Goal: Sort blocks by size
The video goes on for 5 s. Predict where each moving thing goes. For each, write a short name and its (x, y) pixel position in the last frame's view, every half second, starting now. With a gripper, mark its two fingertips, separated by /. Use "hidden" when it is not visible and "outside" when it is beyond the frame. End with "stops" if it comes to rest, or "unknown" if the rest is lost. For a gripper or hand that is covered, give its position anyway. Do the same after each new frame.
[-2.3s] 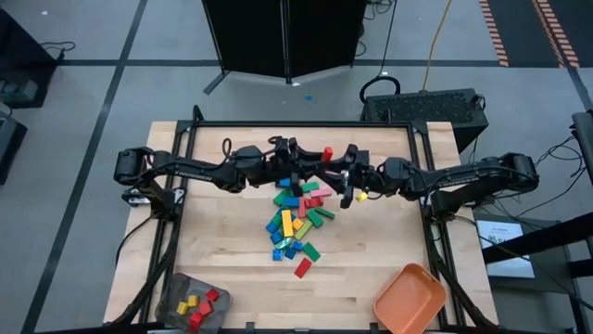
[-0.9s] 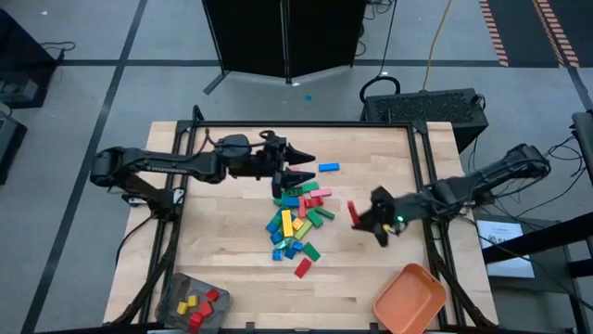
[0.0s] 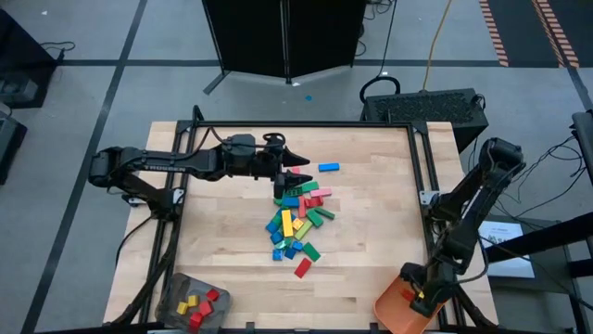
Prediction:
blue rectangular block: hidden (288, 183) (288, 183) (291, 178) (293, 172) (296, 167) (313, 172) (323, 176) (327, 176) (329, 176) (338, 179)
robot's left gripper: (310, 162)/(312, 178) (301, 166)/(304, 184) (288, 164)/(293, 180) (282, 172)/(284, 188) (281, 181)/(282, 187) (294, 164)/(296, 171) (319, 164)/(319, 171) (326, 177)/(324, 185) (330, 177)/(328, 185) (331, 179)/(329, 187) (330, 177)/(326, 196)
robot's right gripper: (423, 313)/(426, 308) (419, 316)/(426, 304) (415, 312)/(422, 302) (409, 308)/(415, 299) (406, 306)/(413, 297) (383, 282)/(388, 273) (354, 211)/(360, 201) (347, 185)/(354, 166) (323, 185)/(332, 160) (322, 178)/(326, 165) (330, 176)/(333, 168)

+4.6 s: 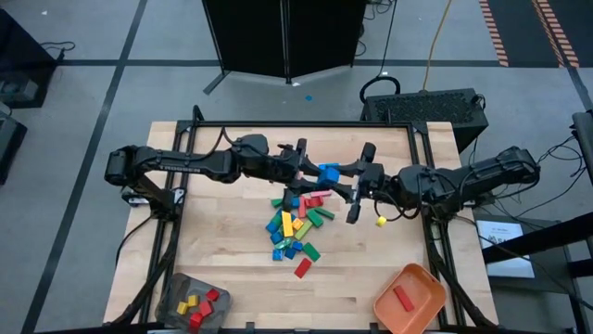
blue rectangular block: (329, 176) (340, 179) (395, 265) (396, 290) (398, 314) (398, 319) stops
blue rectangular block: (290, 201) hidden (290, 201) (290, 202) (291, 203) (292, 203) (289, 195) (247, 224) (207, 281) hidden (203, 294)
robot's left gripper: (331, 179)/(329, 187) (327, 181)/(323, 201) (305, 189)/(302, 209) (297, 194)/(296, 213) (294, 193)/(292, 211) (291, 196)/(290, 205) (295, 190)/(295, 197) (239, 218)/(239, 225) (199, 282)/(196, 291) (194, 294)/(187, 312) (229, 227)/(228, 246)
robot's right gripper: (323, 176)/(325, 167) (336, 181)/(339, 173) (388, 270)/(390, 264) (397, 308)/(402, 294) (396, 311)/(404, 292) (396, 310)/(403, 293) (395, 305)/(401, 289) (393, 301)/(399, 285) stops

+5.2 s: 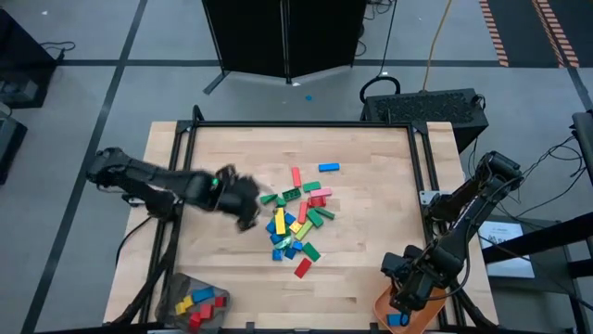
green wedge block: (269, 199) (269, 199) (269, 199) (269, 198) (260, 206) (225, 252) (198, 302) (210, 323) stops
robot's left gripper: (250, 187)/(257, 204) (267, 182)/(273, 197) (265, 186)/(271, 200) (268, 199)/(271, 208) (260, 203)/(262, 207) (221, 258)/(219, 263) (188, 307)/(184, 313) (192, 306)/(185, 318) (255, 194)/(259, 206) (275, 198)/(282, 204) (279, 202)/(287, 207)
robot's right gripper: (391, 295)/(397, 278) (390, 290)/(397, 274) (391, 290)/(398, 273) (391, 289)/(398, 273) (392, 286)/(399, 271) (392, 284)/(399, 268) (392, 284)/(399, 268) (394, 281)/(401, 265) (392, 278)/(399, 262) (389, 276)/(397, 260) (387, 274)/(395, 258)

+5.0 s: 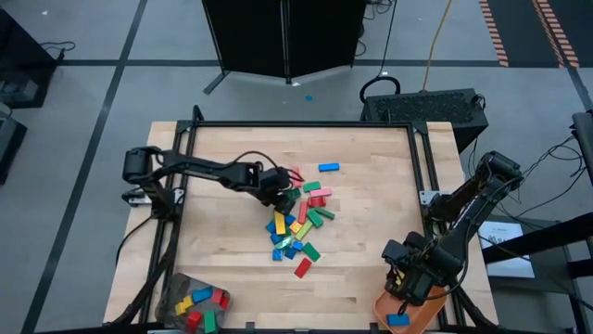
robot's left gripper: (279, 202)/(287, 207) (284, 192)/(289, 201) (285, 196)/(281, 207) (285, 192)/(278, 202) (283, 197)/(275, 205) (280, 203)/(279, 203) (291, 194)/(291, 195) (293, 206)/(291, 216) (293, 199)/(292, 211) (292, 203)/(291, 215) (290, 203)/(290, 208)

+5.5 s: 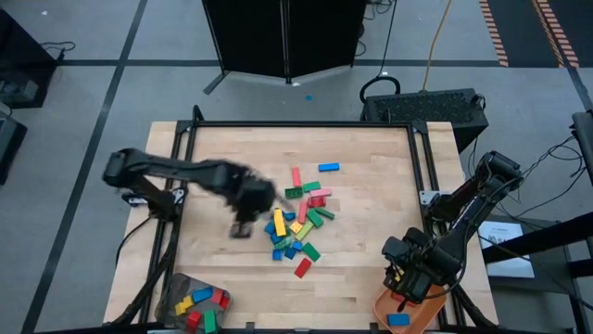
small green cube: hidden (205, 295) (199, 308) stops
robot's left gripper: (252, 216)/(251, 221) (203, 296)/(201, 301) (199, 304)/(194, 317) (255, 220)/(253, 233) (275, 199)/(283, 206) (273, 214)/(282, 218) (275, 212)/(284, 217) (282, 213)/(277, 224) (278, 217)/(270, 225) (282, 217)/(273, 223) (286, 216)/(276, 221)

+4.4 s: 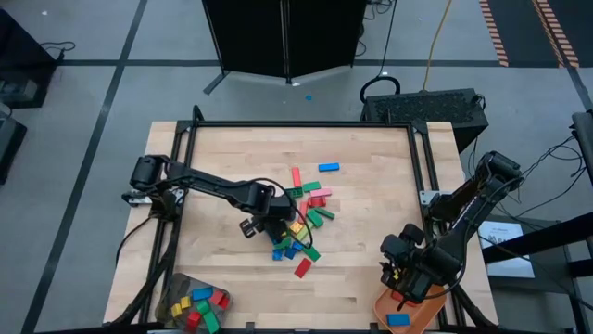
long yellow block: (281, 224) hidden hidden (290, 224) (293, 226) (294, 228) (296, 227) hidden hidden (298, 227) (310, 205)
small yellow cube: (296, 226) (296, 226) (299, 226) (301, 226) (305, 229) (307, 230) (307, 231) (310, 232) stops
long lime block: (303, 229) (303, 231) (305, 232) (307, 233) (313, 236) (317, 238) (318, 238) (320, 240) stops
green rectangular block: (314, 217) (314, 217) (316, 218) (318, 219) (322, 219) stops
small blue cube: hidden hidden hidden hidden (308, 221) (308, 221) (310, 222) (316, 227) (321, 231) stops
robot's left gripper: (280, 218)/(271, 224) (283, 218)/(273, 222) (288, 217)/(278, 221) (294, 219)/(284, 223) (296, 225)/(293, 226) (299, 212)/(299, 212) (295, 213)/(298, 218) (295, 222)/(301, 233) (293, 224)/(298, 232) (295, 219)/(299, 224) (311, 199)/(314, 204)
robot's right gripper: (380, 261)/(388, 246) (380, 261)/(389, 246) (380, 262)/(388, 246) (380, 262)/(389, 246) (380, 261)/(388, 246) (380, 261)/(389, 246) (380, 261)/(389, 246) (379, 261)/(389, 247) (378, 261)/(389, 248) (376, 261)/(387, 248) (353, 226)/(364, 215)

